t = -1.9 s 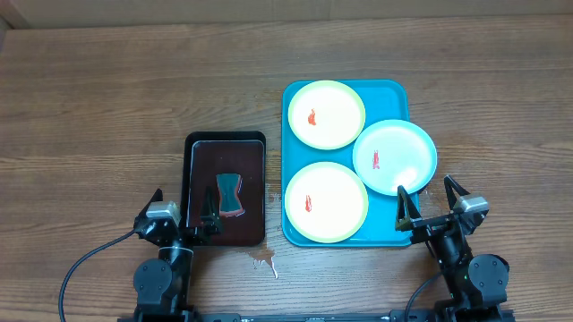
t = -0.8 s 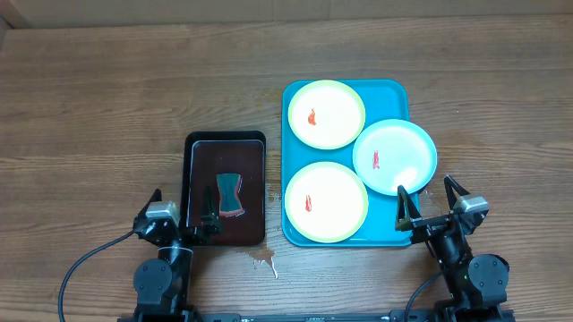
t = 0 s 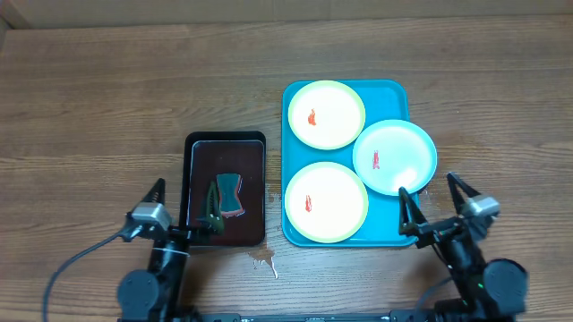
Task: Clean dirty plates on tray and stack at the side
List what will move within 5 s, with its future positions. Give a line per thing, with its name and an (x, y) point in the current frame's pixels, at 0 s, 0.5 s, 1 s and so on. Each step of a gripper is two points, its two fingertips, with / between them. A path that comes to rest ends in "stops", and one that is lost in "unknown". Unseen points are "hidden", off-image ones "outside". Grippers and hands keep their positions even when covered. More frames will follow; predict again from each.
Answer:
yellow plate: (326, 202) (326, 202) (326, 202) (326, 202) (326, 194) (327, 189) stops
light blue plate: (395, 157) (395, 157) (395, 157) (395, 157) (400, 153) (404, 149) stops
green and pink sponge: (230, 195) (230, 195) (230, 195) (230, 195) (230, 195) (230, 195) (230, 195) (230, 195) (229, 187) (227, 175) (270, 155)
robot's left gripper: (163, 180)/(208, 181) (167, 155)/(216, 151) (186, 158)/(231, 151) (193, 165)/(236, 156) (193, 164)/(237, 158) (196, 165)/(233, 161) (214, 184)/(233, 181) (225, 197)/(230, 197) (228, 196)/(228, 196) (226, 175)/(226, 175) (253, 152)/(253, 152)
robot's right gripper: (402, 188)/(447, 175) (404, 173)/(452, 166) (370, 176)/(407, 180) (357, 204)/(375, 205) (367, 198)/(369, 198) stops

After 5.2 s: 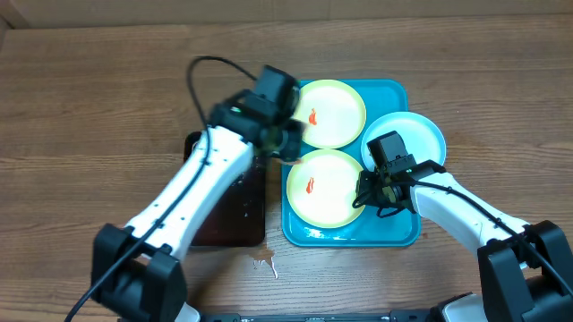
yellow plate: (327, 189) (327, 189) (327, 189) (327, 189) (328, 191) (328, 191) (328, 191) (330, 193) (321, 182) (283, 162) (247, 164)
green and pink sponge: (287, 147) (314, 181) (307, 179) (318, 184) (315, 186) (289, 169) (241, 163) (227, 186) (227, 194) stops
robot's left gripper: (292, 144)/(292, 144) (314, 180)/(314, 180) (294, 180)/(294, 180) (332, 187)/(332, 187) (305, 192)/(305, 192) (293, 180)/(293, 180) (233, 156)/(233, 156) (220, 194)/(227, 193) (187, 172)/(221, 163) (139, 150)/(185, 129) (135, 151)/(182, 130)
robot's right gripper: (368, 197)/(368, 197) (368, 197)/(368, 197) (368, 197)/(368, 197) (369, 199)/(369, 199) (369, 199)/(369, 199) (369, 199)/(369, 199) (369, 199)/(369, 199) (370, 200)/(370, 200) (376, 193)/(376, 193) (319, 150)/(319, 150) (292, 152)/(293, 152)

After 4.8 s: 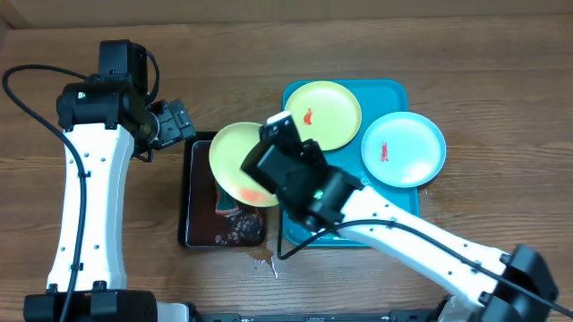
yellow plate: (249, 165) (244, 163) (239, 161) (238, 160) (239, 160) (240, 157) (258, 149) (376, 112) (449, 106) (454, 132) (458, 158)
robot's right gripper: (298, 151)/(298, 151) (287, 154)/(288, 154) (286, 156)/(286, 155) (286, 155)/(287, 155) (286, 155)/(287, 155) (287, 155)/(287, 155) (306, 144)/(306, 144) (414, 119)/(414, 119) (547, 169)/(547, 169) (504, 201)/(504, 201) (476, 171)/(500, 191)

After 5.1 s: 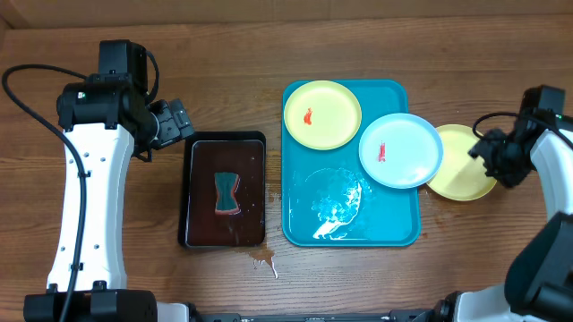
light blue plate: (401, 150) (405, 152) (408, 154) (407, 154) (400, 159) (352, 179) (341, 195) stops
green and pink sponge: (227, 193) (227, 193) (227, 193) (227, 193) (227, 193) (227, 193) (227, 193) (227, 193) (226, 190) (223, 182) (221, 173)
robot's left gripper: (135, 151)/(182, 130) (135, 151)/(182, 130) (135, 151)/(182, 130) (135, 151)/(181, 130) (135, 151)/(181, 130) (135, 151)/(182, 130) (146, 146)/(191, 124) (194, 165)/(225, 155) (216, 194)/(225, 192) (224, 197)/(224, 197) (220, 180)/(220, 180)
robot's right gripper: (470, 156)/(491, 172) (425, 155)/(440, 161) (438, 162)/(450, 167) (444, 158)/(456, 162) (448, 173)/(448, 173) (380, 191)/(380, 191) (381, 199)/(390, 200) (382, 178)/(396, 180) (383, 181)/(397, 183) (384, 184)/(398, 186) (402, 179)/(416, 183)

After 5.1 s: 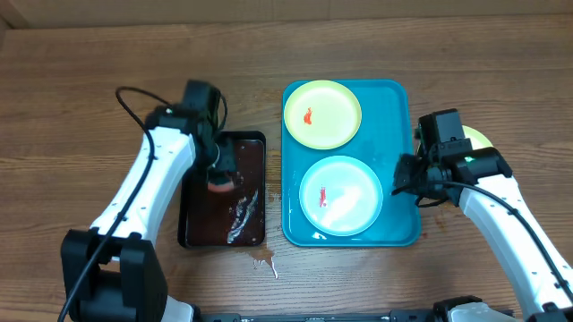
green and pink sponge: (220, 172) (216, 165) (218, 166) (229, 163) (236, 158) (290, 163) (329, 186) (316, 182) (341, 185) (322, 193) (319, 176)
robot's left gripper: (219, 170)/(219, 170) (215, 163)/(215, 162) (217, 164)/(217, 164) (228, 159)/(228, 159) (236, 155)/(236, 155) (326, 162)/(326, 162) (329, 185)/(329, 185) (314, 180)/(314, 180) (345, 186)/(346, 186) (319, 191)/(320, 191) (317, 171)/(317, 171)
robot's right gripper: (395, 182)/(410, 185) (383, 192)/(395, 194) (381, 199)/(381, 199) stops

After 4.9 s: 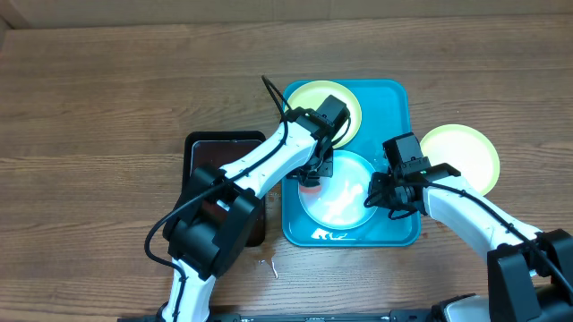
green and pink sponge: (312, 174) (345, 184) (338, 199) (321, 187) (310, 168) (328, 174) (340, 182) (336, 190) (309, 177) (232, 149) (231, 190)
robot's left gripper: (308, 173)/(309, 173) (351, 187)/(351, 187) (334, 200)/(334, 200) (318, 184)/(318, 184) (305, 165)/(305, 165) (330, 175)/(330, 175) (349, 182)/(349, 182) (332, 195)/(333, 195) (303, 176)/(303, 176) (225, 148)/(226, 148) (226, 190)/(227, 190)

